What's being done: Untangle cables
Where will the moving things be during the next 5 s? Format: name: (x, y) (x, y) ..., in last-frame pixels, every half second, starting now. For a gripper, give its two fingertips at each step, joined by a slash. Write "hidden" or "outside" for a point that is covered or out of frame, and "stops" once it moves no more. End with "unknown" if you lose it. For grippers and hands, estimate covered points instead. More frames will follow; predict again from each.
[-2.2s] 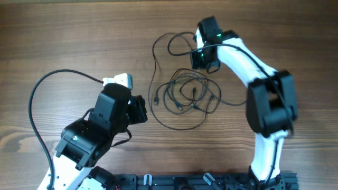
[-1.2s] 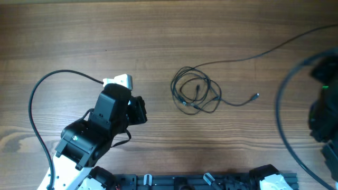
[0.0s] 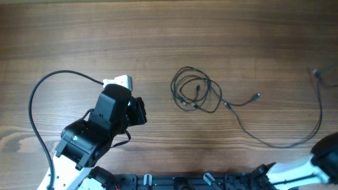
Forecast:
thin black cable: (294, 115) (292, 115) (292, 114) (292, 114) (292, 114) (292, 114) (292, 114) (291, 112) (290, 108) (304, 100) (318, 91)
robot's right gripper: outside outside (314, 89)/(321, 114) (301, 105)/(316, 129) (296, 113)/(310, 138) (280, 124)/(293, 146) (282, 129)/(295, 150) (283, 131)/(294, 149) (289, 133)/(290, 133) outside outside

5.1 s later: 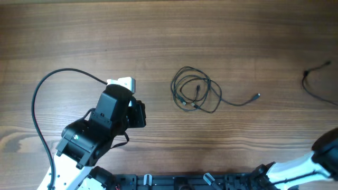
thin black cable: (321, 90) (317, 97) (316, 99) (316, 99) (314, 98) (312, 98) stops
robot's right gripper: outside (331, 59)/(337, 79) (291, 84)/(292, 84) (286, 110)/(287, 110) (302, 114)/(302, 114) (306, 106)/(307, 108) (288, 92)/(290, 97) (313, 95)/(315, 100) (287, 107)/(287, 107) (284, 114)/(284, 114) (286, 111)/(286, 111)

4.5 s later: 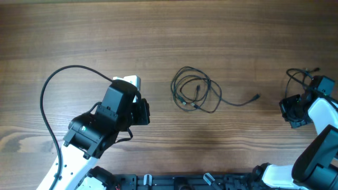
thin black cable: (309, 97) (311, 96) (315, 95) (325, 95) hidden hidden (332, 101) stops
robot's left gripper: (145, 106)/(148, 106) (146, 106)/(148, 106) (146, 106)/(148, 106) (146, 105)/(148, 105) (146, 105)/(149, 105) (146, 105)/(149, 105) (146, 105)/(149, 105) (146, 105)/(150, 105) (136, 84)/(146, 83) (120, 91)/(131, 88) (121, 95)/(133, 91)
robot's right gripper: (284, 114)/(284, 114) (286, 111)/(286, 111) (293, 100)/(293, 100) (315, 100)/(315, 100) (330, 94)/(330, 94) outside (331, 80)/(331, 105) outside (251, 68)/(270, 79) (195, 90)/(215, 92) (185, 111)/(206, 118)

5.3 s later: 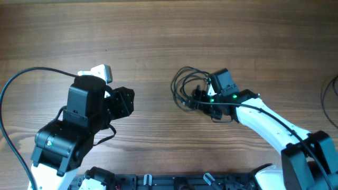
black cable with thick plugs: (203, 90) (202, 89) (201, 92) (205, 74) (209, 46) (196, 32) hidden hidden (318, 71) (325, 85) (324, 86)
robot's left gripper: (121, 96)/(133, 92) (121, 96)/(133, 93) (120, 98)/(132, 95) (120, 98)/(132, 95) (127, 99)/(138, 98) (144, 98)/(154, 100) (159, 103)/(168, 106) (159, 106)/(169, 109) stops
robot's right gripper: (186, 102)/(203, 109) (186, 99)/(191, 102) (191, 105)/(191, 105) (195, 42)/(197, 42) (209, 21)/(210, 21) outside outside outside outside outside outside

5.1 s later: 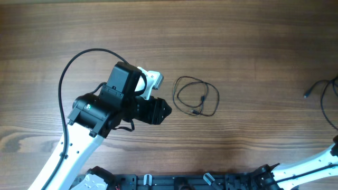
black cable with silver USB plug: (196, 96) (196, 96) (196, 96) (196, 96) (196, 96) (196, 96) (196, 96) (196, 96) (197, 97) (212, 89) (290, 40)
robot's left gripper: (157, 107)/(171, 111) (153, 98)/(166, 100) (129, 102)/(147, 98) (125, 103)/(143, 100) (120, 99)/(138, 95) (109, 96)/(126, 89) stops
robot's right gripper: outside (296, 45)/(312, 64) (204, 77)/(228, 72) (179, 117)/(199, 103) (168, 120)/(186, 105) (164, 116)/(181, 101) (174, 106)/(196, 96) (175, 105)/(195, 98) (180, 105)/(180, 105) (183, 70)/(183, 70) outside

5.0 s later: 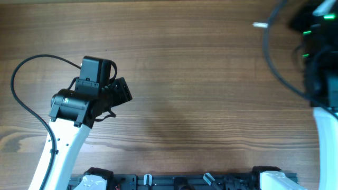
black cable with silver USB plug: (290, 40) hidden (335, 90) (331, 100) (330, 100) hidden hidden hidden (330, 100) stops
robot's left gripper: (109, 96)/(127, 89) (111, 96)/(129, 90) (112, 97)/(131, 90) (114, 97)/(132, 91) (114, 97)/(132, 91) (115, 89)/(133, 84) (112, 89)/(128, 84) (92, 113)/(109, 108) (86, 129)/(104, 124) stops
robot's right gripper: outside outside outside outside outside (261, 29)/(280, 37) (231, 41)/(257, 38) (244, 71)/(276, 63) (251, 130)/(287, 114) outside/(286, 177) outside

